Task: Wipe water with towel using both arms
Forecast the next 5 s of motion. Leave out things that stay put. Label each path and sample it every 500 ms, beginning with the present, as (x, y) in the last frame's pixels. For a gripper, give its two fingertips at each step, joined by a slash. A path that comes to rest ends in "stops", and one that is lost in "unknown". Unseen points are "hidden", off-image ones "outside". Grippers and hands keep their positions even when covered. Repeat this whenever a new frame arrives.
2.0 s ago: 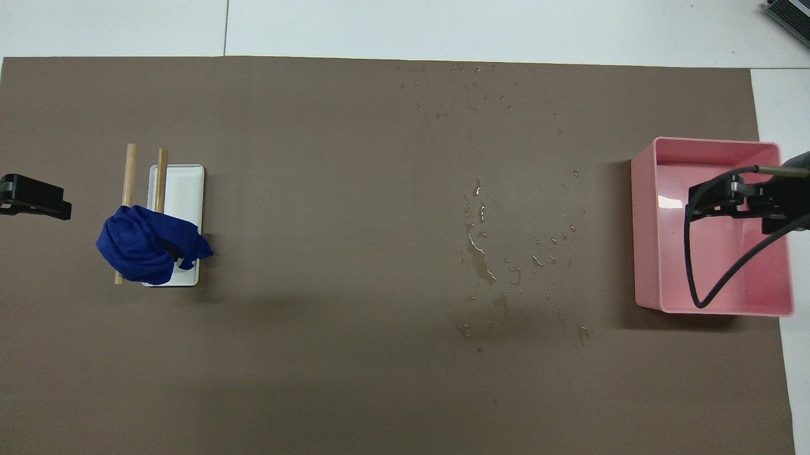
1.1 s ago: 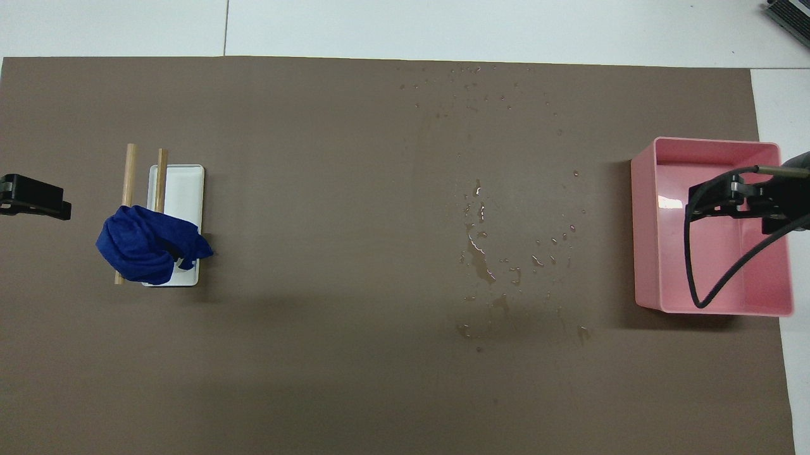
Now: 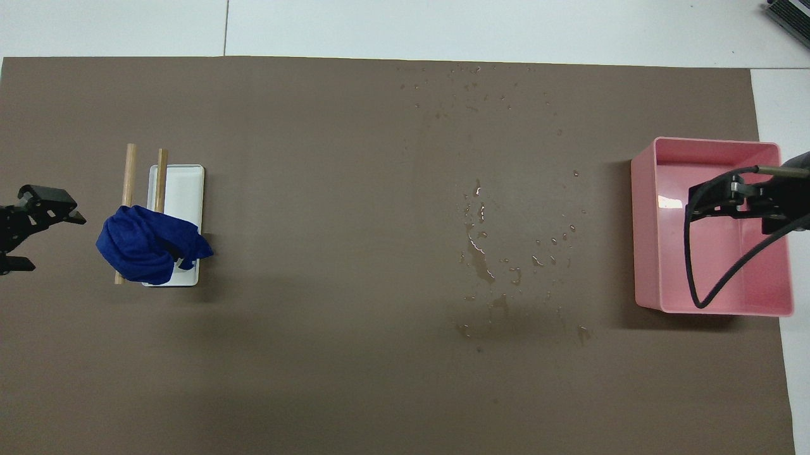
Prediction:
blue towel: (151, 244) (151, 244) (151, 244) (151, 244) (155, 245) (158, 246) (144, 241) (173, 230) (272, 226) (361, 219) (426, 226)
robot's left gripper: (75, 217)/(27, 261) (95, 216)/(62, 264) (102, 196)/(81, 245) (124, 199)/(102, 246) (143, 211)/(121, 250) (138, 229)/(132, 239) (115, 224)/(108, 234) (144, 204)/(139, 217) (247, 209)/(246, 223) (337, 202)/(341, 216) (419, 219)/(425, 234)
robot's right gripper: (763, 225)/(691, 214) (763, 225)/(691, 214) (763, 225)/(691, 214) (763, 225)/(691, 214) (763, 225)/(691, 214) (763, 225)/(691, 214) (763, 225)/(691, 214) (763, 225)/(690, 214) (730, 219)/(663, 195) (604, 233)/(561, 177) (526, 254)/(502, 184)

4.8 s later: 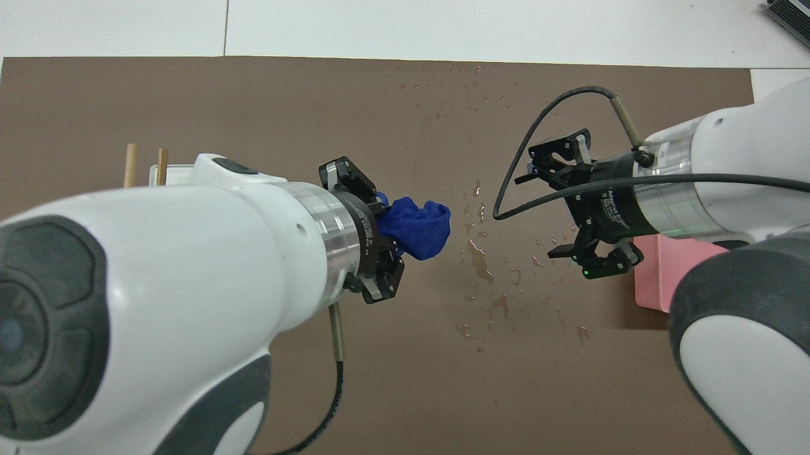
blue towel: (413, 227) (449, 222) (466, 221) (472, 214) (480, 196) (501, 167) (487, 146) (469, 146) stops
robot's left gripper: (390, 212)/(395, 226) (436, 206)/(442, 221) (443, 199)/(450, 214) (446, 204)/(453, 219) (449, 207)/(457, 227) (409, 182)/(433, 257) (321, 180)/(330, 254) (227, 180)/(212, 251) (147, 200)/(98, 259) (115, 203)/(50, 244) (104, 205)/(37, 241)
robot's right gripper: (551, 249)/(521, 183) (497, 266)/(478, 195) (469, 259)/(459, 219) (466, 211)/(466, 207) (498, 168)/(499, 165) (518, 131)/(518, 128) (509, 86)/(509, 83) (494, 76)/(494, 74) (473, 116)/(473, 113) (468, 130)/(467, 128) (458, 135)/(457, 134)

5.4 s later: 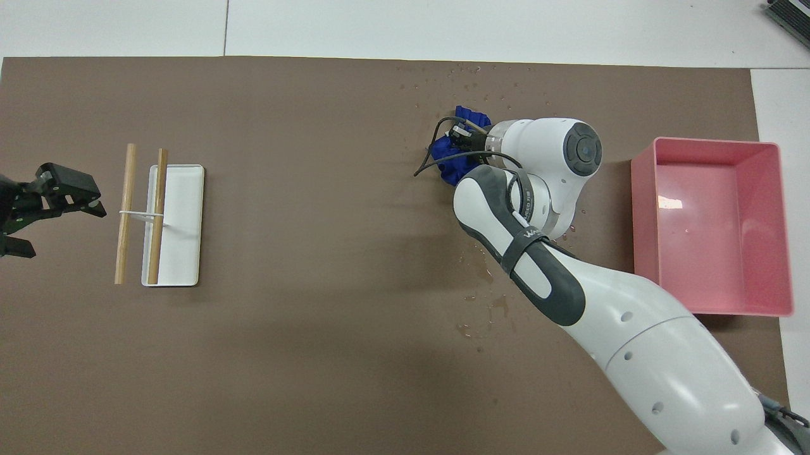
blue towel: (462, 148) (465, 181) (470, 225) (478, 275) (478, 312) (487, 324) (520, 310) (565, 292) (616, 290) (715, 277) (732, 265)
robot's left gripper: (96, 209)/(29, 247) (82, 205)/(15, 242) (70, 208)/(0, 237) (72, 205)/(3, 230) (81, 204)/(13, 227) (92, 205)/(25, 225) (94, 205)/(27, 225) (100, 206)/(32, 224) (99, 206)/(31, 224) (97, 206)/(29, 224) (109, 208)/(41, 222)
robot's right gripper: (455, 146)/(454, 145) (465, 174)/(464, 173) (464, 230)/(463, 229) (470, 282)/(468, 281) (471, 327)/(470, 326) (475, 341)/(473, 340) (529, 311)/(528, 311) (573, 295)/(572, 295) (670, 265)/(668, 265) outside outside

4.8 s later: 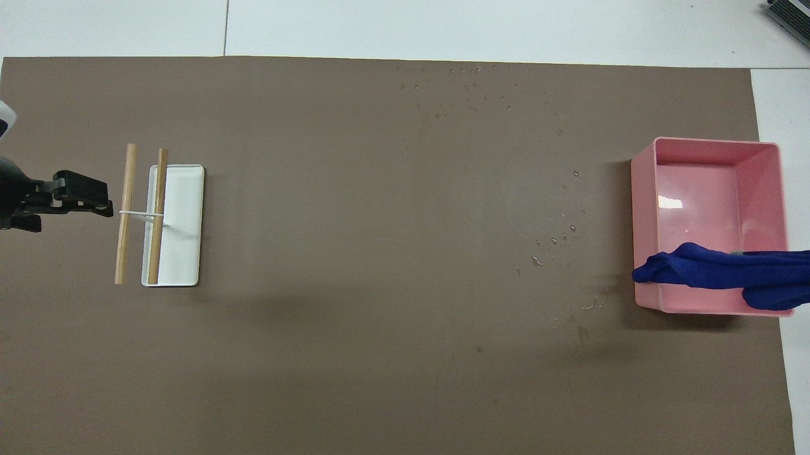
blue towel: (734, 274) (728, 250) (705, 255) (688, 258) (677, 260) (676, 261) (672, 263) (674, 266) (676, 262) stops
robot's right gripper: outside outside (770, 224)/(767, 224) (713, 245)/(711, 245) (676, 260)/(674, 259) (687, 261)/(684, 260) (664, 264)/(650, 261) (660, 261)/(656, 261) (671, 261)/(667, 261) (663, 265)/(660, 266) (666, 265)/(657, 266)

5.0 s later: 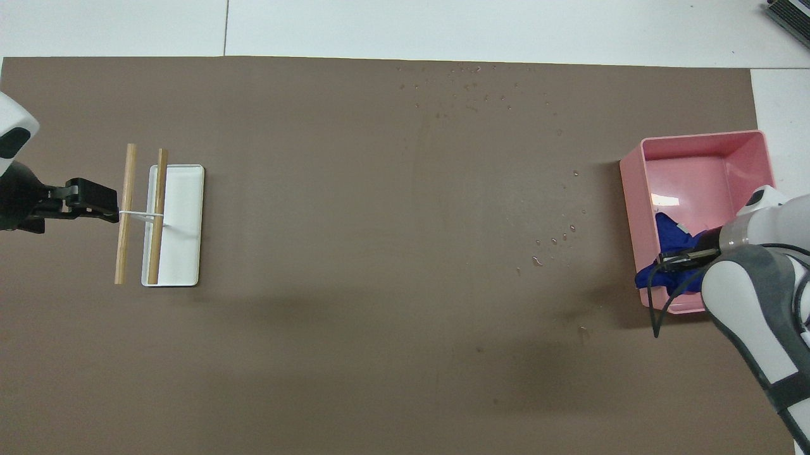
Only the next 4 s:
robot's right gripper: (667, 265)/(656, 266) (667, 257)/(666, 257) (698, 251)/(697, 251) (729, 248)/(712, 247) (747, 229)/(693, 220) (759, 212)/(690, 196) (779, 222)/(707, 205) (763, 232)/(693, 219) (762, 233)/(692, 220)

